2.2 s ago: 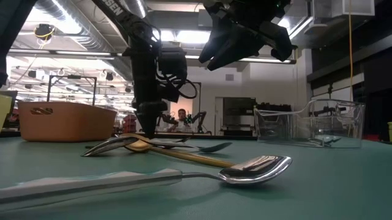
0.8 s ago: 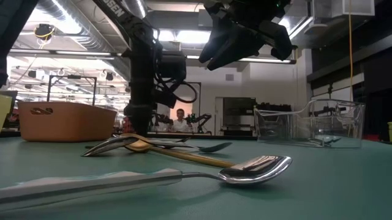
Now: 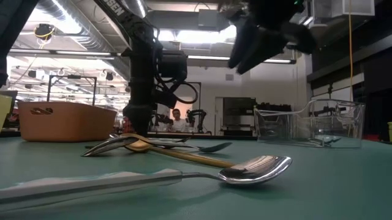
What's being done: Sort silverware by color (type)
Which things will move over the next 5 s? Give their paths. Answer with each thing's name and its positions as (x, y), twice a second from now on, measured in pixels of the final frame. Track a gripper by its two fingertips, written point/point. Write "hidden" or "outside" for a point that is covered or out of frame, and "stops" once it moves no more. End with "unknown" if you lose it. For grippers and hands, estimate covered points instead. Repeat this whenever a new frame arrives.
silver spoon with pale handle: (138, 137) (143, 134) (171, 110) (198, 85) (214, 70) (214, 70) (214, 70) (213, 70) (213, 71) (214, 78) (212, 79)
robot's left gripper: (144, 143)/(144, 143) (150, 140)/(150, 141) (183, 115)/(183, 115) (209, 80)/(209, 80) (213, 73)/(213, 73) (212, 72)/(212, 73) (211, 74)/(211, 75) (211, 73)/(210, 73) (210, 73)/(210, 74) (211, 72)/(210, 74) (211, 66)/(211, 68)
robot's right gripper: (238, 74)/(230, 69) (274, 39)/(267, 38) (269, 42)/(267, 45) (263, 52)/(263, 59) (239, 53)/(240, 62) (235, 60)/(237, 70) (234, 58)/(235, 68) (234, 63)/(234, 67) (233, 69)/(233, 69) (232, 78)/(232, 78) (233, 82)/(233, 82)

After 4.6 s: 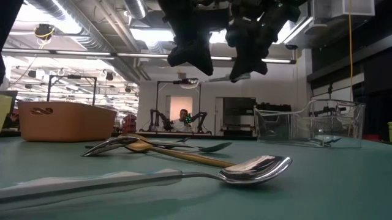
silver spoon with pale handle: (214, 80) (211, 78) (199, 57) (187, 36) (185, 32) (184, 28) (184, 10) hidden hidden hidden hidden
robot's left gripper: (211, 71)/(211, 74) (206, 61)/(206, 63) (163, 36)/(163, 36) (145, 32)/(148, 31) (152, 46)/(155, 45) (166, 45)/(169, 44) (182, 29)/(184, 28) (189, 21)/(192, 18) (181, 13)/(184, 11) (172, 7)/(175, 5) outside
robot's right gripper: (232, 80)/(232, 80) (230, 80)/(230, 80) (206, 53)/(206, 53) (202, 48)/(202, 48) (201, 47)/(201, 47) (201, 43)/(201, 43) (195, 25)/(195, 25) (191, 7)/(191, 8) (192, 16)/(192, 16) (195, 10)/(195, 10) outside

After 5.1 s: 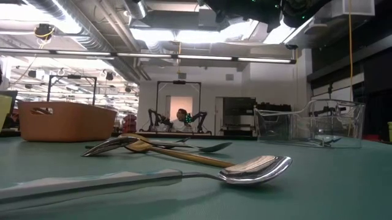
silver spoon with pale handle: hidden hidden hidden hidden hidden hidden hidden hidden hidden (4, 45) (6, 63)
robot's right gripper: outside outside outside outside outside (197, 13)/(195, 19) (209, 46)/(206, 52) (202, 39)/(199, 45) (203, 36)/(199, 41) stops

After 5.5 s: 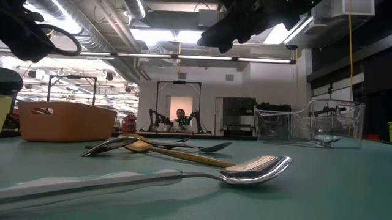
robot's right gripper: (202, 38)/(198, 43) (201, 39)/(198, 44) (201, 39)/(198, 44) (202, 40)/(199, 45) (203, 39)/(200, 46) (207, 26)/(202, 34) (207, 23)/(202, 32) (198, 91)/(197, 95) (197, 138)/(198, 140) (191, 134)/(192, 136) (195, 138)/(196, 140)

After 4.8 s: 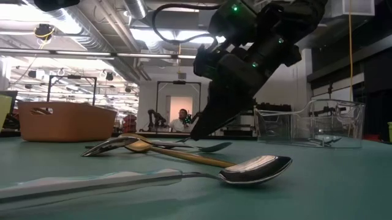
silver spoon with teal and white handle: (185, 145) (185, 145) (183, 145) (183, 145) (182, 145) (182, 145) (182, 145) (182, 143) (175, 131) (160, 107) (157, 100)
robot's left gripper: outside outside outside outside outside outside outside outside outside outside (129, 10)/outside
robot's right gripper: (193, 136)/(194, 138) (196, 139)/(197, 141) (195, 150)/(196, 151) (193, 155)/(195, 156) (194, 156)/(195, 156) (195, 156)/(195, 156) (196, 158)/(196, 158) (192, 151)/(192, 151) (188, 140)/(188, 140) (168, 111)/(168, 111) (169, 110)/(169, 110)

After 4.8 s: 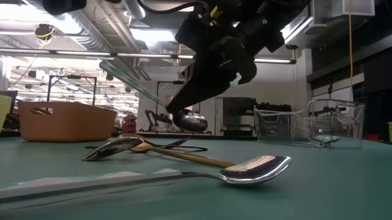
robot's left gripper: (121, 0)/outside (138, 31)/(142, 23) (145, 43)/(144, 39) (136, 56)/(136, 52) (132, 61)/(130, 57) (123, 65)/(121, 61) (115, 67)/(113, 63) (114, 68)/(112, 64) (112, 86)/(110, 83) (114, 85)/(113, 83) (113, 84)/(113, 84)

